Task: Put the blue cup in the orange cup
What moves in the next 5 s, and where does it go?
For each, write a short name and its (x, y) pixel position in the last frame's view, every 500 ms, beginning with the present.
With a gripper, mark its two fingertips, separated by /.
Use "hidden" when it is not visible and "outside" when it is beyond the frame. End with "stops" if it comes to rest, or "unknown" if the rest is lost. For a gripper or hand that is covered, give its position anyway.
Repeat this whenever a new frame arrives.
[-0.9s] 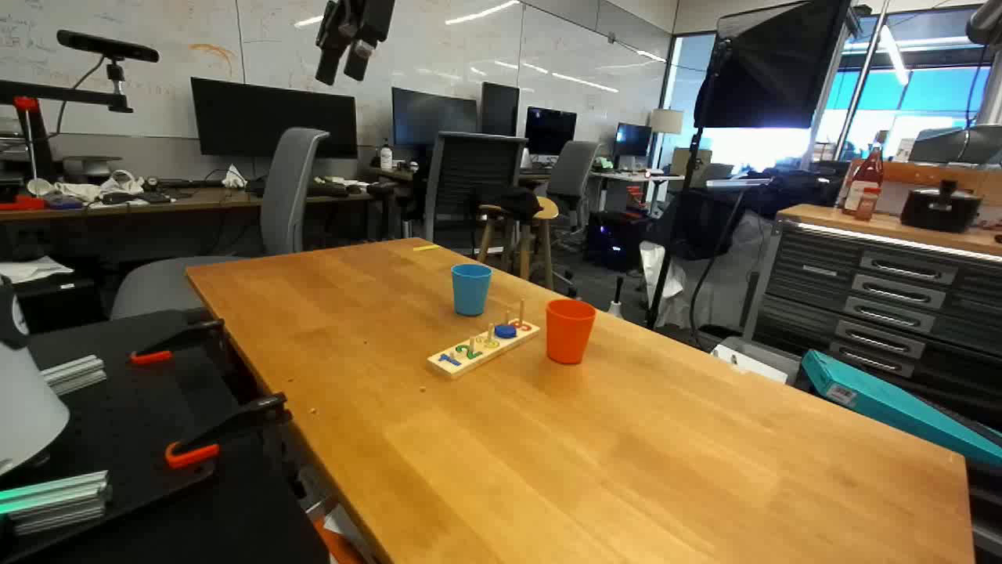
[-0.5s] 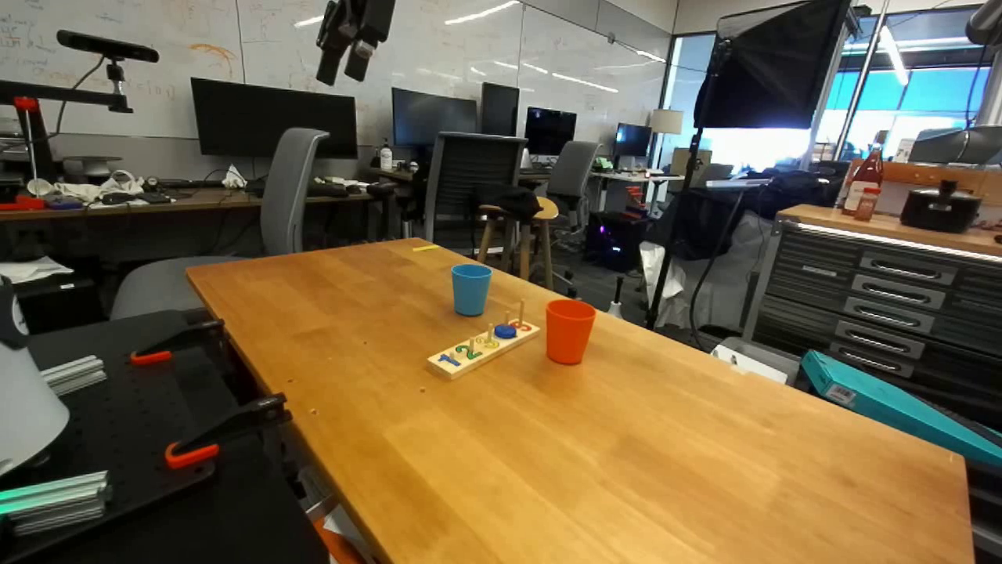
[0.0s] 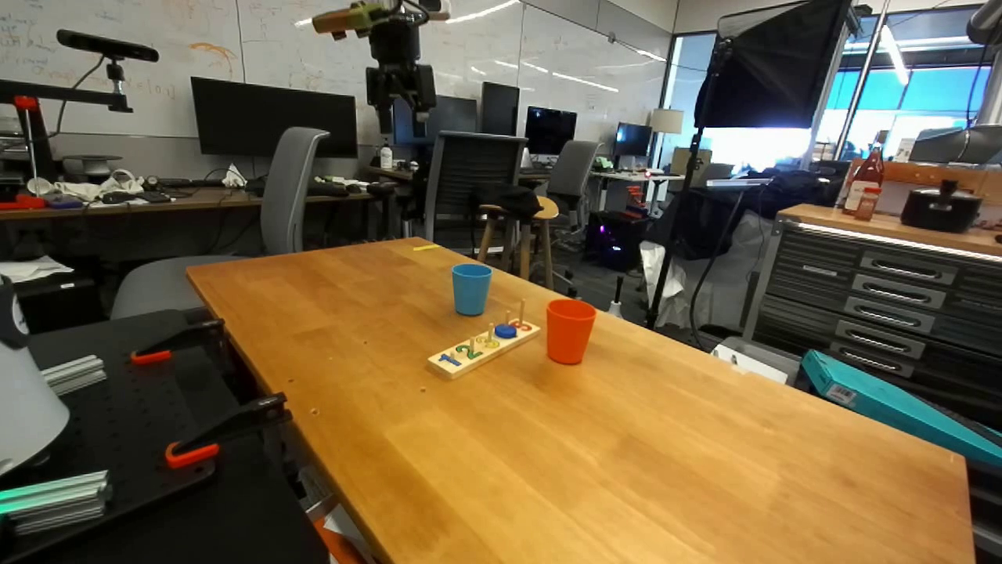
blue plastic cup: (471, 288) (471, 288) (471, 288) (471, 288) (471, 288) (471, 289) (480, 278) (511, 237) (558, 220) (570, 246) (561, 262)
gripper: (419, 136)/(388, 133) (470, 202)/(440, 197) (488, 248)/(458, 242) (471, 267)/(443, 260) (465, 273)/(439, 266) (459, 276)/(449, 273) (469, 275)/(467, 275) (502, 220)/(500, 220) (552, 205)/(550, 205) (561, 235)/(559, 235) (548, 255)/(547, 255)

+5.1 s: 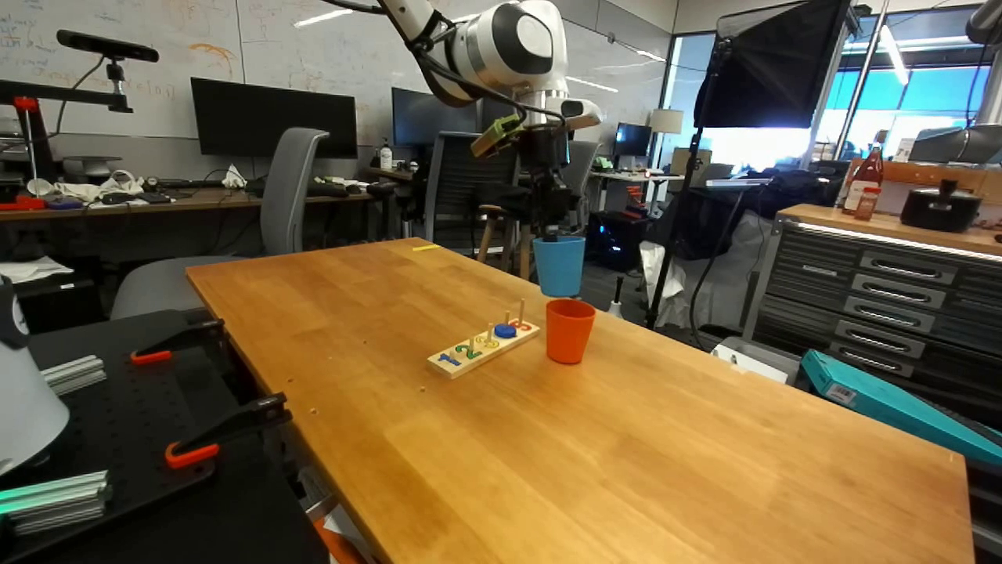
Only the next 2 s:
blue plastic cup: (559, 266) (572, 255) (573, 268) (573, 285) (572, 306)
gripper: (552, 251)/(551, 251) (565, 239)/(564, 239) (566, 253)/(565, 253) (570, 256)/(565, 256) (570, 236)/(553, 234)

